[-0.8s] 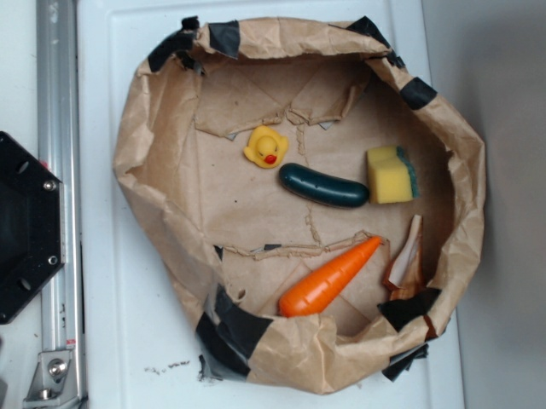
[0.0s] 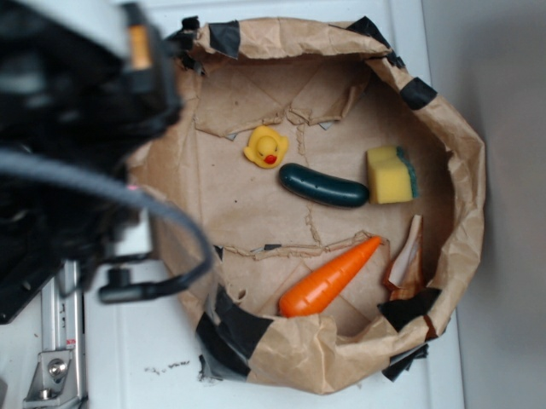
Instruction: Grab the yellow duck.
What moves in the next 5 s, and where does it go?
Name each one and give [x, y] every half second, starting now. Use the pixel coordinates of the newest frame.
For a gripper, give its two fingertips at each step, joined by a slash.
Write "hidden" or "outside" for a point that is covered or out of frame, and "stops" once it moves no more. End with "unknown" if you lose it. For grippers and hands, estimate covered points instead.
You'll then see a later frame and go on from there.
yellow rubber duck: [266, 147] hidden hidden hidden hidden hidden hidden hidden [266, 147] [228, 160] [228, 163]
black robot gripper: [73, 145]/[154, 152] [190, 141]/[264, 149] [213, 141]/[286, 148] [227, 141]/[299, 149] [240, 141]/[307, 150] [247, 142]/[310, 151] [241, 139]/[304, 148] [236, 135]/[297, 144] [255, 139]/[312, 148] [274, 141]/[326, 150] [264, 147]/[319, 156]

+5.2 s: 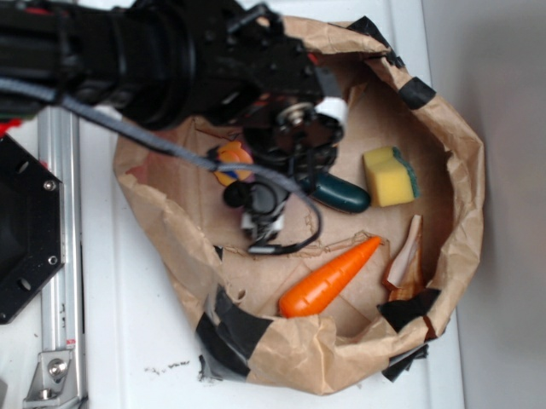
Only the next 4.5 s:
yellow rubber duck: [232, 163] [222, 170] [222, 170] [226, 172] [248, 179] [254, 180] [252, 180] hidden [253, 178] [254, 177]
black robot gripper: [257, 149]/[314, 159] [209, 147]/[273, 156] [208, 144]/[271, 154] [218, 156]/[276, 165] [225, 161]/[266, 168] [230, 161]/[253, 166] [225, 155]/[264, 162] [232, 154]/[289, 163] [235, 158]/[292, 168] [241, 165]/[279, 173]

